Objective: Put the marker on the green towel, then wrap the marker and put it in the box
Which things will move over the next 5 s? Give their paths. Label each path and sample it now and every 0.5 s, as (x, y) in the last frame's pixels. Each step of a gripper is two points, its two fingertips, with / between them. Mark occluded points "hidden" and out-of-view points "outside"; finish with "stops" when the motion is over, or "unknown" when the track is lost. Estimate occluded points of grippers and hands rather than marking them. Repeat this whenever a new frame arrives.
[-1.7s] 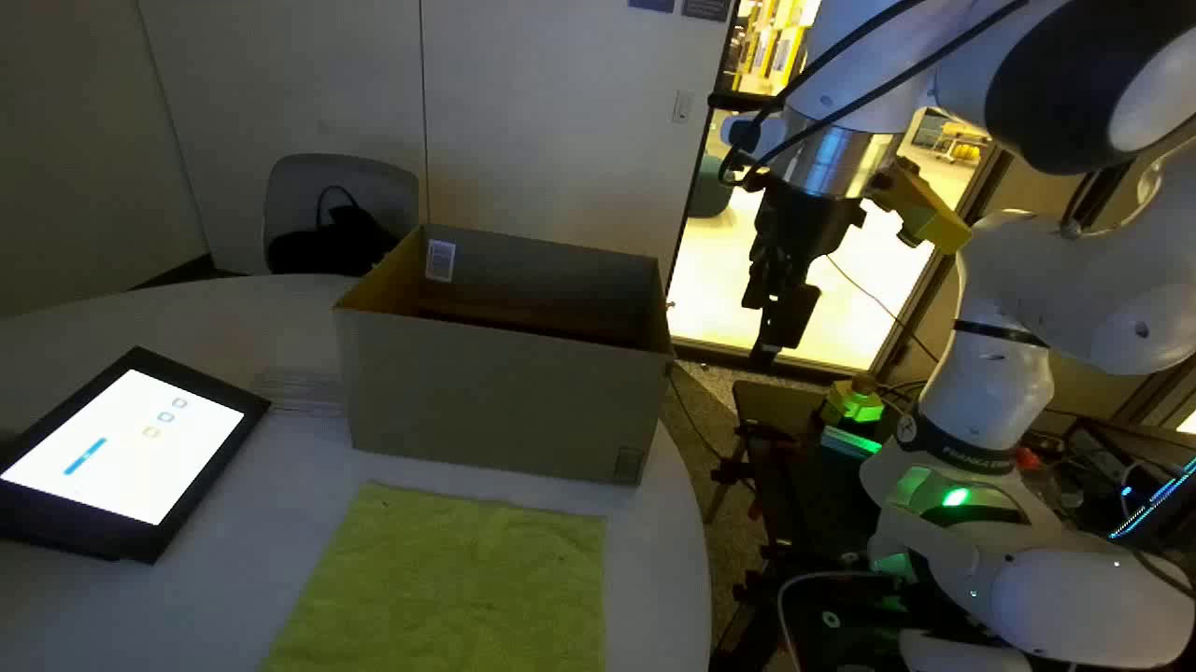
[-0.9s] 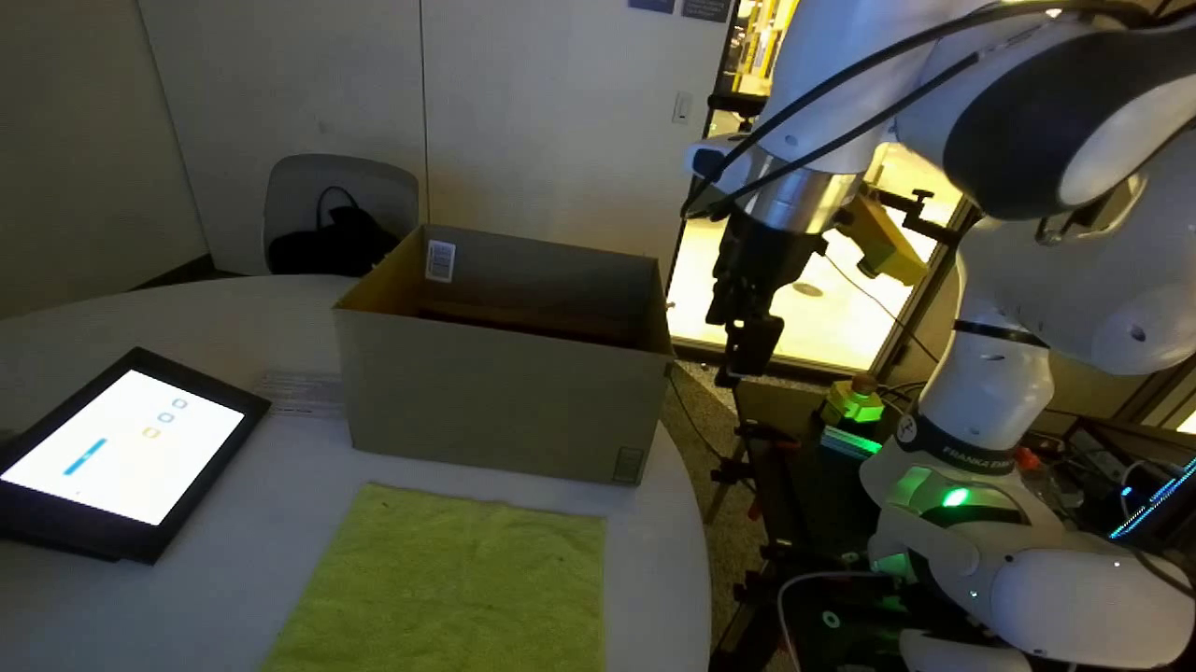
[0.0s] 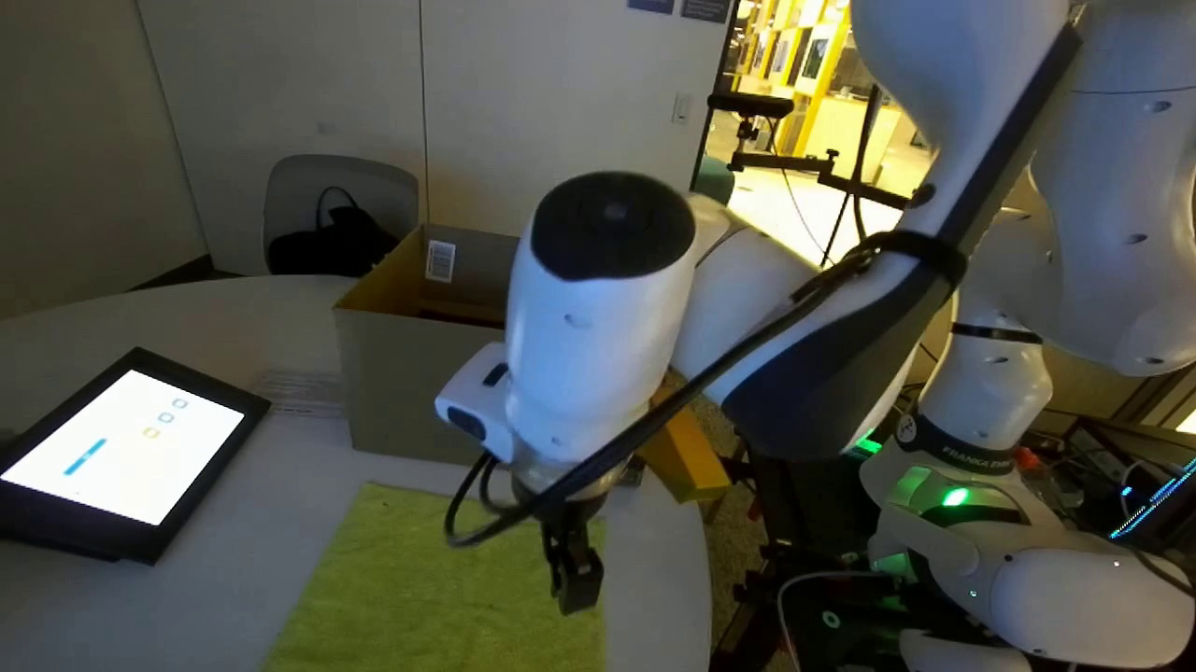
gripper: (535, 494)/(560, 582) (459, 640)/outside outside outside outside outside outside outside outside (444, 652)/(440, 670) (471, 594)/(467, 609)

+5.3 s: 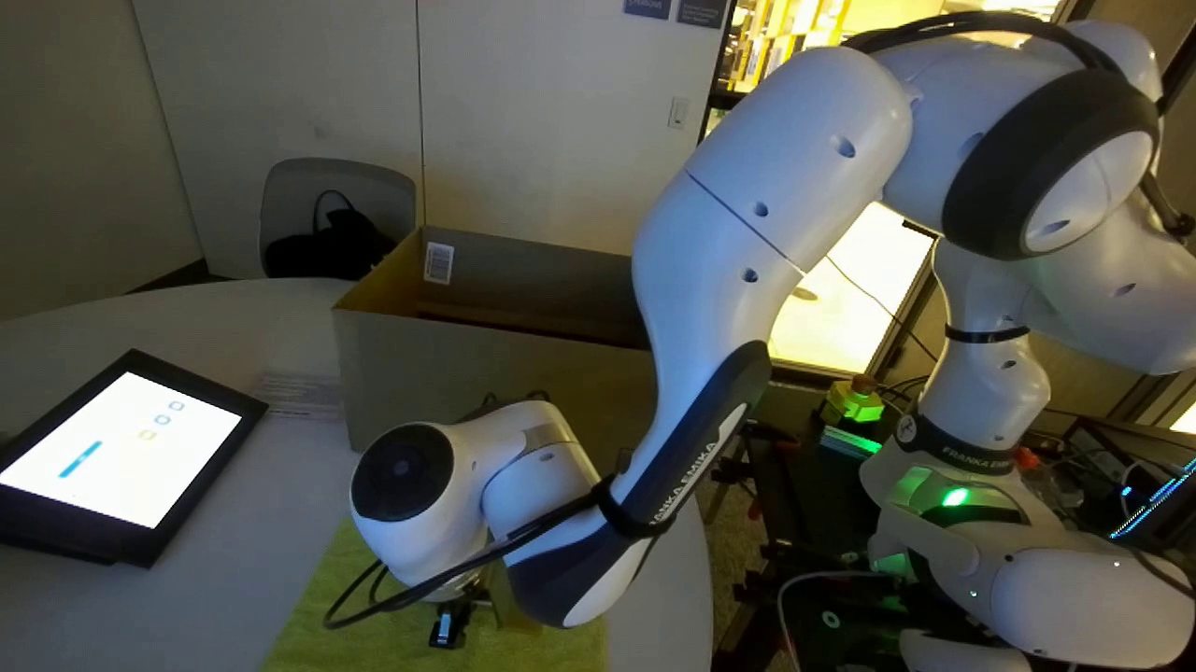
black and white marker: (445, 627) (448, 627) (456, 621) (463, 614) (463, 614) (463, 614) (465, 615) stops
gripper: (471, 589)/(468, 604) (478, 578)/(469, 616) (487, 564)/(467, 644) (541, 609)/outside outside outside outside outside outside outside (513, 601)/(513, 602)

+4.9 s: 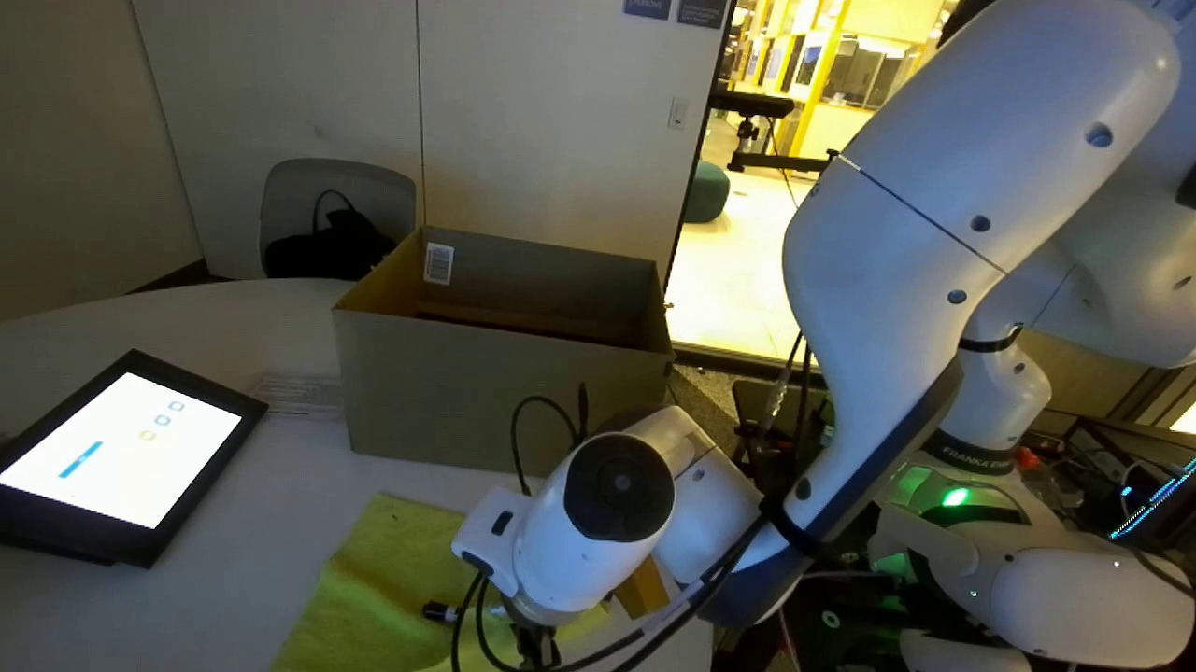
green towel: (452, 603) (445, 587) (463, 568) (471, 561) (473, 560) (473, 560) (474, 560) (475, 561) stops
gripper: (513, 621)/(513, 622) (529, 553)/(529, 553) (566, 530)/(566, 530) (583, 539)/(583, 559) (597, 498)/(588, 556) (631, 496)/(604, 557) (634, 533)/(587, 581) (634, 552)/(576, 580) (644, 569)/(587, 590) (641, 574)/(594, 588) (617, 584)/(605, 587)

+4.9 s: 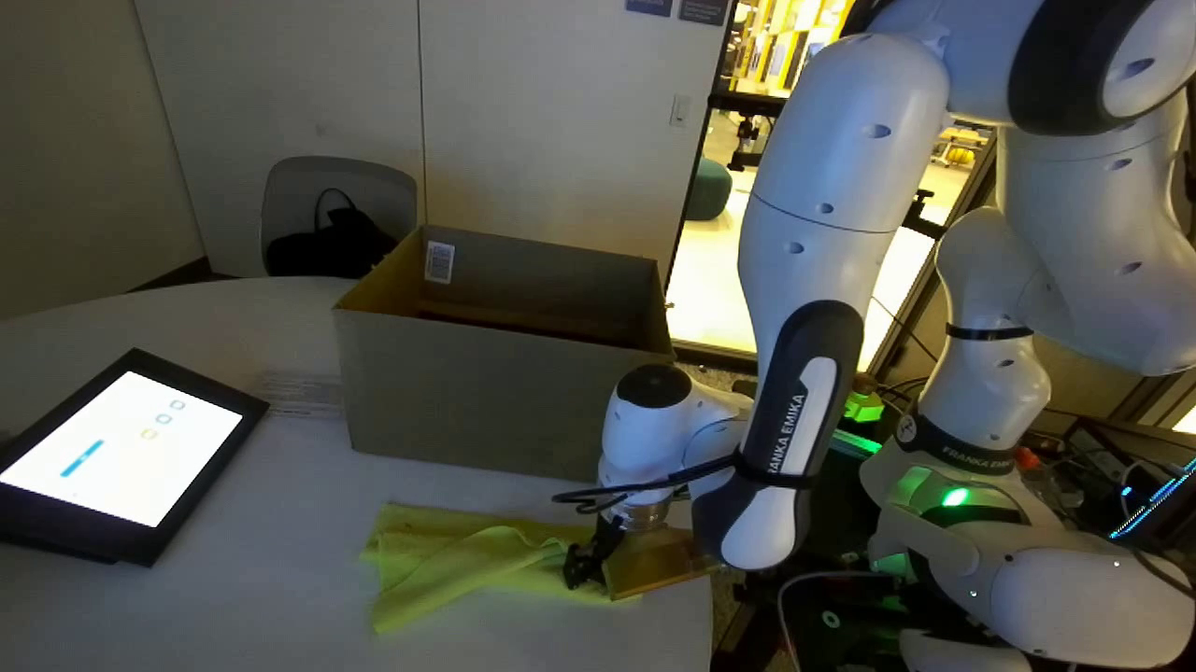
green towel: (491, 566) (458, 562) (419, 562) (380, 562) (349, 562) (339, 563) (336, 564) (336, 564) (336, 564) (336, 553) (333, 543)
gripper: (626, 582)/(604, 588) (578, 572)/(578, 572) (496, 543)/(494, 543) (448, 624)/(446, 625) (444, 648)/(440, 651) (413, 605)/(372, 639) (378, 525)/(305, 583) (402, 529)/(339, 591) (421, 538)/(366, 600) (434, 544)/(383, 598) (420, 558)/(396, 582)

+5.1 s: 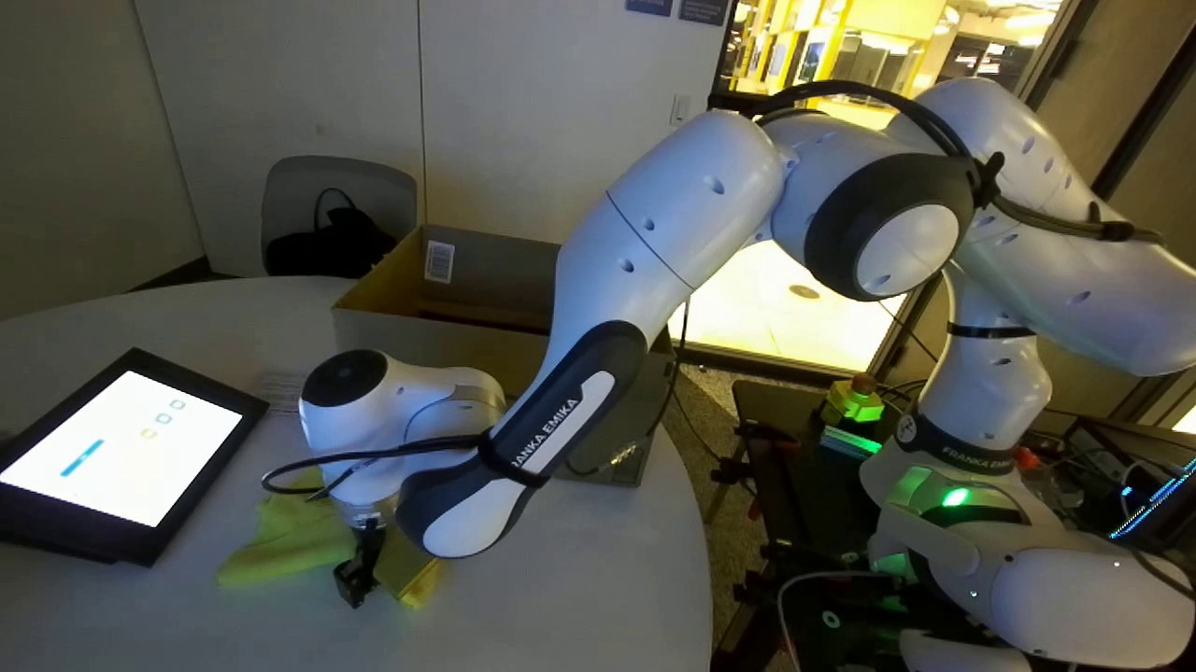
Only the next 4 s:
green towel: (333, 541) (350, 506) (370, 394) (418, 287) (514, 260) (549, 306) hidden hidden hidden
gripper: (415, 560)/(395, 579) (376, 524)/(374, 526) (391, 413)/(388, 415) (462, 291)/(459, 292) (550, 277)/(547, 277) (582, 345)/(578, 347) (603, 358)/(568, 372) (614, 308)/(560, 330) (613, 239)/(553, 261)

